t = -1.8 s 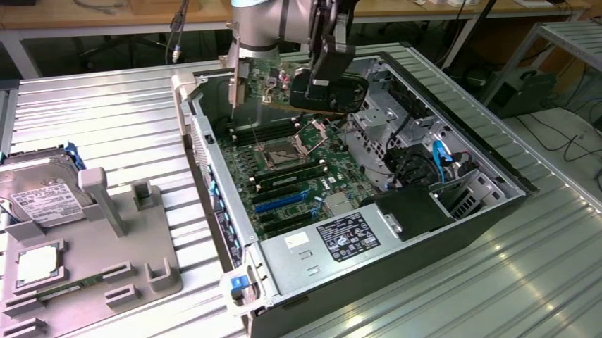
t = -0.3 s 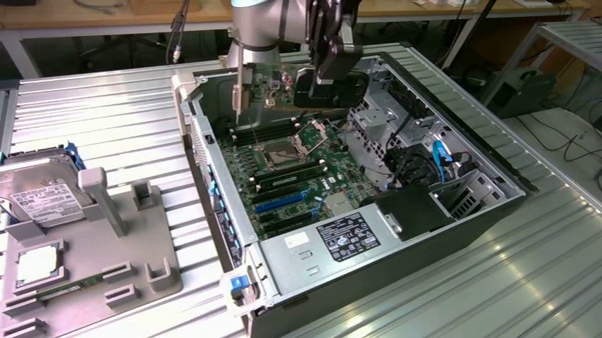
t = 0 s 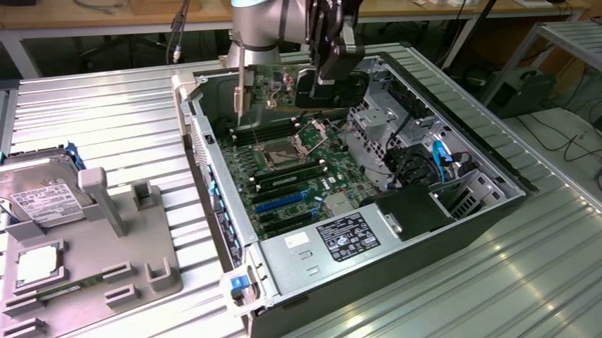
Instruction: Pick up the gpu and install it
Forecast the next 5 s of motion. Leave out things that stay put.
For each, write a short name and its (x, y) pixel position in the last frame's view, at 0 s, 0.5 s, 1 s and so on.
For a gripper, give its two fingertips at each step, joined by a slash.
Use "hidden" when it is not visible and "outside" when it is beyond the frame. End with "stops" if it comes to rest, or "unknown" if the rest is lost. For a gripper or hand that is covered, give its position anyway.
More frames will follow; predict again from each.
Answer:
graphics card with black fan: (299, 88) (300, 89) (302, 91) (303, 94) (306, 95) (308, 95) (308, 95) (306, 97) (305, 98) (304, 102) (304, 106)
gripper: (316, 86)/(319, 95) (316, 87)/(320, 96) (315, 89)/(320, 98) (316, 90)/(321, 99) (321, 90)/(326, 99) (321, 91)/(327, 100) (318, 89)/(323, 97) (316, 87)/(321, 95) (315, 90)/(321, 98) (315, 94)/(320, 102) (314, 99)/(319, 106)

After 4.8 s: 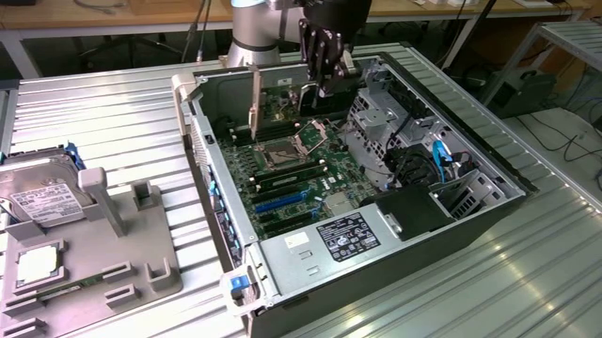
graphics card with black fan: (304, 104) (303, 109) (302, 114) (301, 119) (300, 123) (299, 126) (297, 131) (296, 135) (295, 140) (294, 145) (293, 150)
gripper: (314, 96)/(320, 104) (313, 103)/(318, 111) (312, 108)/(317, 116) (311, 113)/(316, 121) (310, 116)/(315, 124) (310, 118)/(315, 126) (306, 122)/(311, 130) (308, 127)/(312, 135) (305, 132)/(310, 140) (308, 138)/(313, 147) (304, 141)/(308, 150)

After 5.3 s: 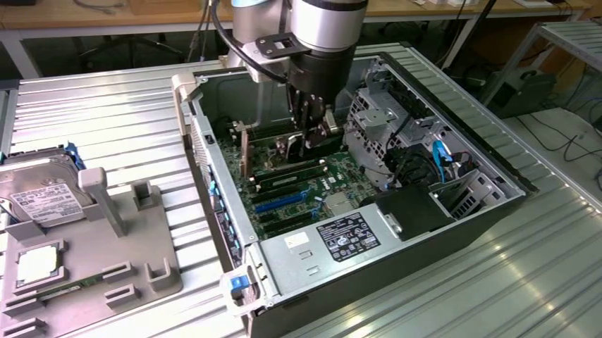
graphics card with black fan: (293, 153) (293, 157) (293, 160) (293, 162) (289, 167) (287, 172) (285, 176) (284, 179) stops
gripper: (302, 144)/(307, 152) (304, 149)/(308, 157) (303, 152)/(308, 160) (302, 154)/(307, 162) (300, 159)/(305, 168) (299, 165)/(303, 174) (295, 168)/(300, 176) (294, 172)/(299, 180) stops

